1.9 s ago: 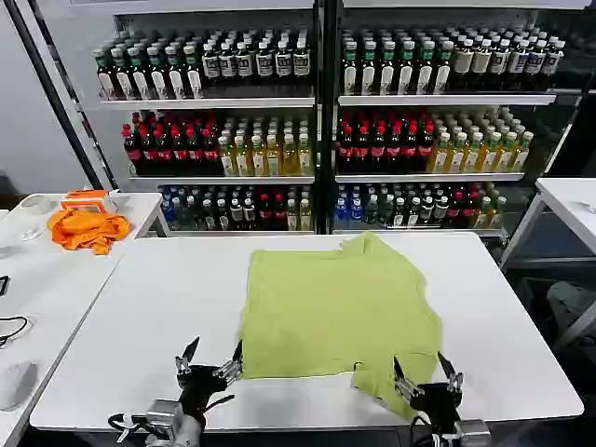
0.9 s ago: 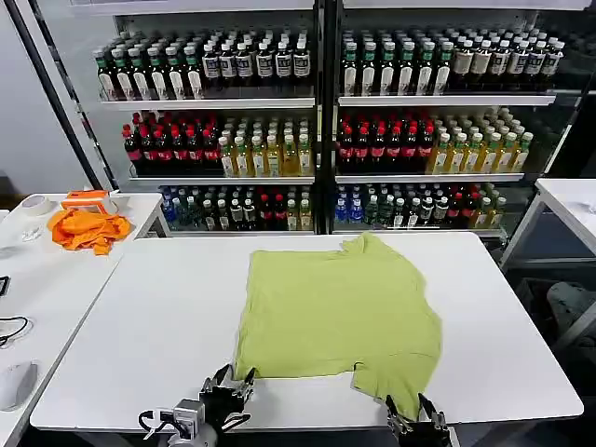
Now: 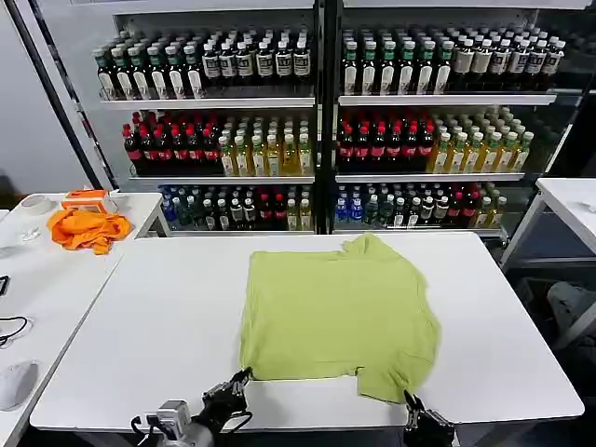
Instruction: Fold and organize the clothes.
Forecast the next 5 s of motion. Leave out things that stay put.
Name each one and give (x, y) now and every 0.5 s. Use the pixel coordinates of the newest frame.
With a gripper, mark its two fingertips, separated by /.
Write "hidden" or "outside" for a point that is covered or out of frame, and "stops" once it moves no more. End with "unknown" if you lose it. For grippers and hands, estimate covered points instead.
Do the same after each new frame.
light green t-shirt: (341, 317) (339, 315) (337, 306) (335, 302) (335, 300) (335, 300) (335, 300) (335, 300) (336, 301) (331, 306) (323, 316)
robot's left gripper: (247, 367)/(248, 366) (236, 351)/(237, 351) (228, 332)/(229, 331) (235, 321)/(236, 321) (229, 316)/(257, 314) (225, 321)/(254, 318) (229, 326)/(258, 324) (244, 331)/(244, 331) (247, 337)/(248, 337) (240, 343)/(240, 343) (229, 360)/(230, 360)
robot's right gripper: (407, 392)/(407, 392) (415, 375)/(415, 375) (421, 342)/(421, 342) (413, 313)/(413, 313) (384, 314)/(415, 308) (392, 316)/(424, 310) (407, 333)/(440, 330) (423, 338)/(423, 338) (424, 342)/(424, 342) (422, 348)/(422, 348) (425, 369)/(425, 369)

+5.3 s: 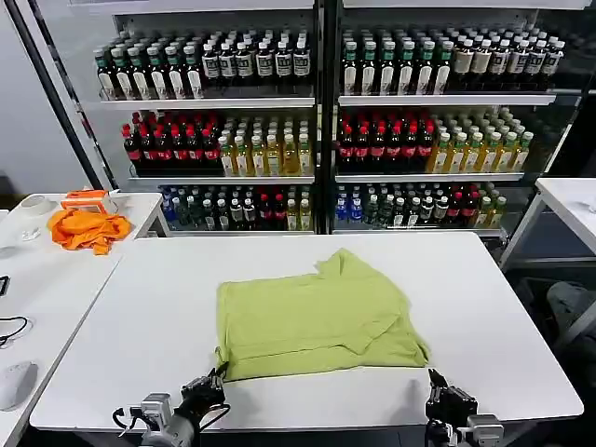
light green t-shirt: (319, 321) (316, 321) (316, 322) (316, 322) (317, 334) (316, 342) (316, 343) (316, 343) (314, 342) (311, 340) (306, 339)
robot's left gripper: (225, 365)/(226, 365) (222, 363)/(222, 363) (222, 363)/(222, 363) (223, 365)/(224, 365) (217, 371)/(219, 371) (191, 358)/(225, 359) (186, 325)/(219, 327) (204, 298)/(234, 300) (213, 289)/(240, 292) (230, 292)/(231, 293) (231, 296)/(231, 296)
robot's right gripper: (414, 372)/(450, 370) (408, 357)/(442, 356) (413, 354)/(413, 354) (415, 359)/(415, 359) (415, 379)/(415, 379) (406, 380)/(443, 377) (402, 338)/(436, 336) (372, 294)/(401, 292) (353, 277)/(379, 276) (356, 272)/(356, 272) (352, 275)/(352, 275)

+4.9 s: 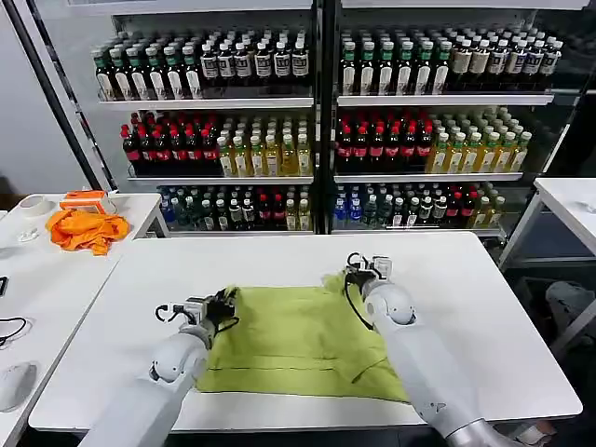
light green t-shirt: (306, 339) (304, 340) (307, 340) (309, 344) (309, 351) (307, 358) (305, 361) (305, 361) (308, 361) (310, 360) (290, 359)
robot's left gripper: (230, 296)/(231, 296) (229, 292)/(230, 293) (225, 285)/(226, 285) (222, 298)/(223, 298) (218, 319)/(219, 319) (218, 333)/(218, 333) (201, 335)/(232, 340) (194, 340)/(227, 342) (218, 352)/(219, 352) (218, 356)/(219, 355) (198, 347)/(200, 346)
robot's right gripper: (353, 275)/(353, 275) (353, 270)/(353, 270) (362, 260)/(362, 260) (377, 278)/(377, 278) (389, 303)/(389, 303) (389, 322)/(389, 322) (368, 335)/(400, 334) (372, 338)/(406, 337) (377, 349)/(412, 347) (379, 350)/(414, 349) (382, 345)/(418, 344)

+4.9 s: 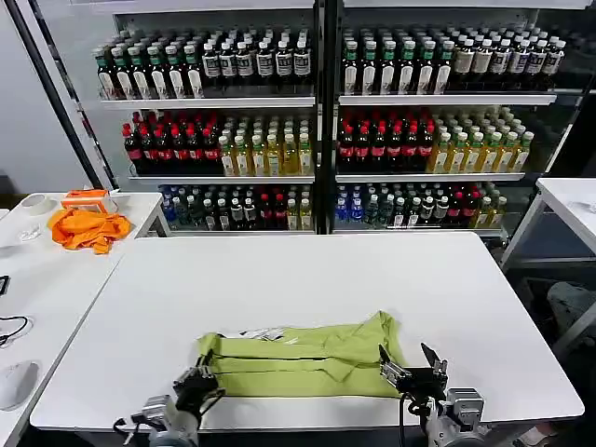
light green t-shirt: (304, 360) (244, 353) (220, 346) (239, 350) (248, 355) (248, 355) (248, 355) (248, 355) (251, 354) (243, 348) (183, 325)
robot's left gripper: (209, 350)/(210, 350) (136, 320)/(137, 319) (158, 292)/(159, 291) (236, 305)/(238, 304) (263, 326)/(285, 316) (225, 327)/(250, 318) (190, 336)/(217, 327) (201, 343)/(227, 334) (219, 336)/(219, 336) (222, 336)/(222, 335) (193, 320)/(193, 320)
robot's right gripper: (381, 347)/(417, 346) (384, 339)/(419, 338) (383, 338)/(418, 337) (382, 334)/(416, 332) (381, 330)/(415, 329) (377, 328)/(411, 327) (380, 329)/(414, 328) (382, 333)/(417, 332) (389, 335)/(424, 334) stops

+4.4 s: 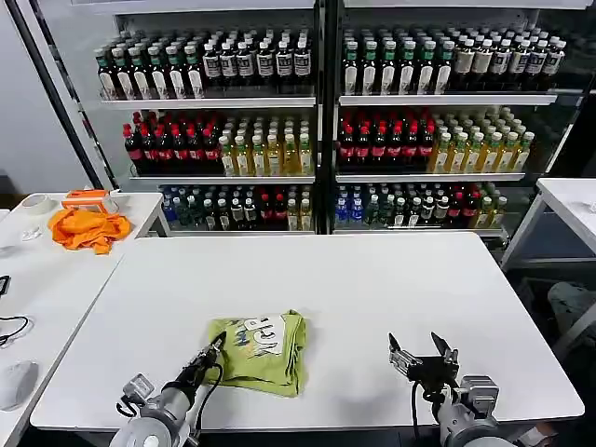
light green t-shirt: (255, 353) (195, 330) (134, 307) (158, 330) (194, 326) (238, 324) (255, 332) (255, 332) (255, 332) (257, 331) (279, 329)
robot's left gripper: (221, 336)/(222, 336) (207, 326)/(207, 326) (97, 269)/(98, 268) (145, 297)/(146, 297) (217, 296)/(217, 296) (263, 302)/(293, 312) (253, 294)/(284, 298) (185, 303)/(218, 300) (164, 311)/(198, 306) stops
robot's right gripper: (391, 336)/(427, 335) (391, 336)/(426, 335) (384, 329)/(419, 328) (388, 328)/(423, 328) (393, 329)/(428, 329) (398, 328)/(434, 329) (382, 325)/(416, 326) (323, 315)/(353, 317) (284, 321)/(307, 322) (292, 327)/(292, 327) (311, 323)/(311, 323)

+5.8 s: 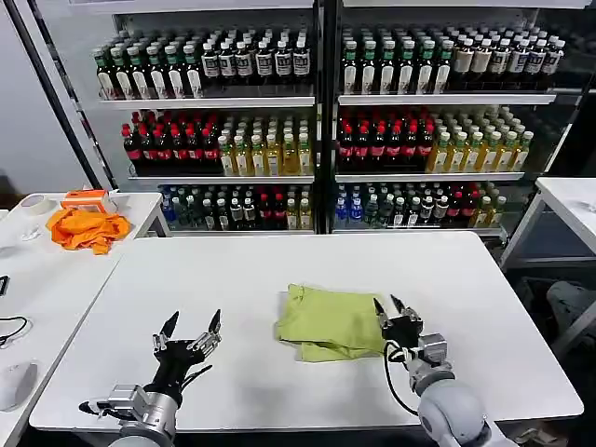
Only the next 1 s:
robot's left gripper: (181, 313)/(216, 310) (193, 312)/(229, 312) (198, 315)/(236, 317)
robot's right gripper: (366, 307)/(396, 300) (395, 299)/(430, 294) (415, 310)/(453, 307)

